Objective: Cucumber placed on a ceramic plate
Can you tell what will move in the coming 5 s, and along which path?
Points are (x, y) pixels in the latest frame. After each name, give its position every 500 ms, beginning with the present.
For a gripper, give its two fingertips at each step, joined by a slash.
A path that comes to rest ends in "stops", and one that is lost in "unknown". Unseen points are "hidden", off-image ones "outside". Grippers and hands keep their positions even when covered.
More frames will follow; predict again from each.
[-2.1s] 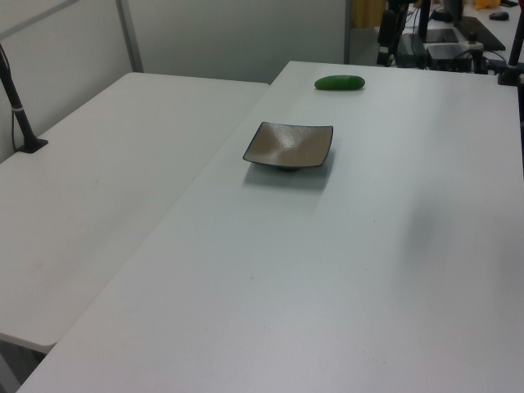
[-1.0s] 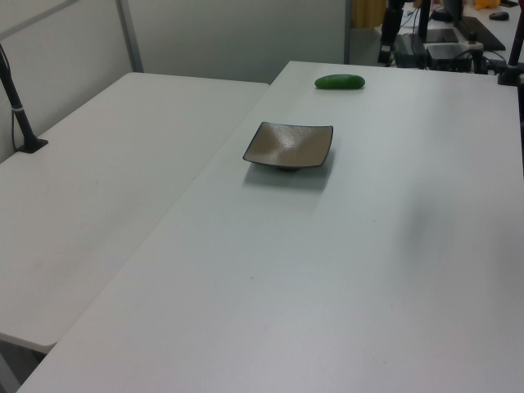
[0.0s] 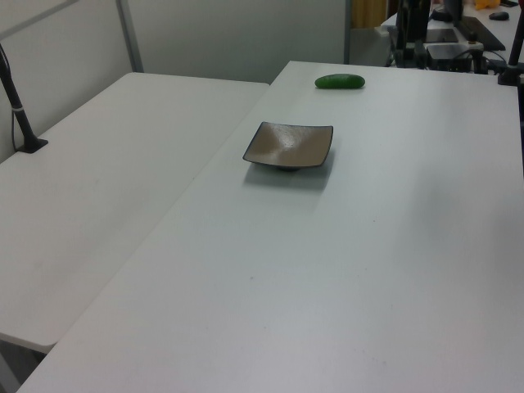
green cucumber: (340, 81) (340, 81) (340, 81) (340, 81) (340, 81) (340, 81) (340, 81) (340, 81) (339, 80) (339, 78) (333, 61)
gripper: (398, 51)/(404, 61) (384, 40)/(383, 53) (368, 34)/(360, 50) (364, 31)/(353, 48) (358, 46)/(345, 63) (359, 59)/(345, 75) (368, 67)/(352, 82) (365, 75)/(348, 89) (359, 76)/(348, 85) (358, 77)/(350, 83) (354, 63)/(347, 68)

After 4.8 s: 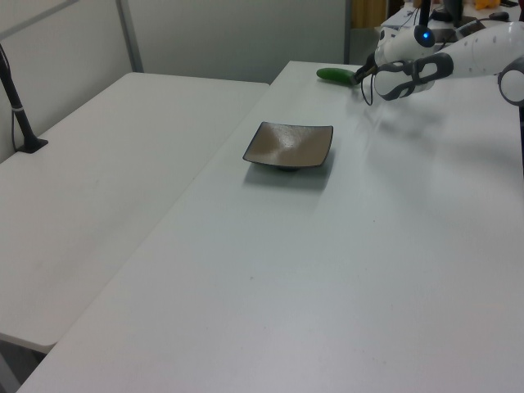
green cucumber: (339, 77) (324, 37) (301, 30) (289, 44) (294, 88) (294, 122) (299, 136) (300, 141) (298, 145) stops
gripper: (357, 76)/(350, 82) (343, 38)/(336, 43) (320, 23)/(313, 28) (310, 38)/(304, 42) (313, 83)/(305, 86) (315, 115)/(306, 117) (320, 132)/(311, 134) (321, 135)/(312, 137) (328, 133)/(309, 137) (332, 114)/(312, 119) (385, 67)/(366, 74)

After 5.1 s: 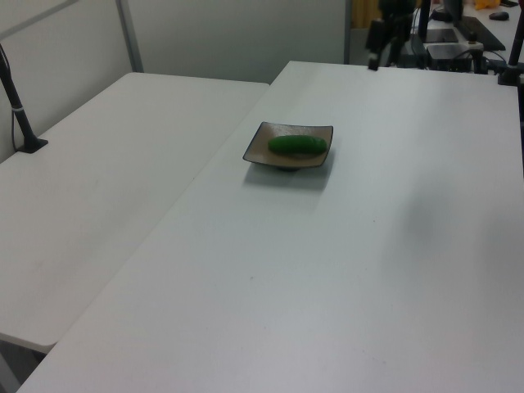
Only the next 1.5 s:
gripper: (391, 64)/(372, 71) (417, 54)/(401, 65) (392, 64)/(382, 76) unknown

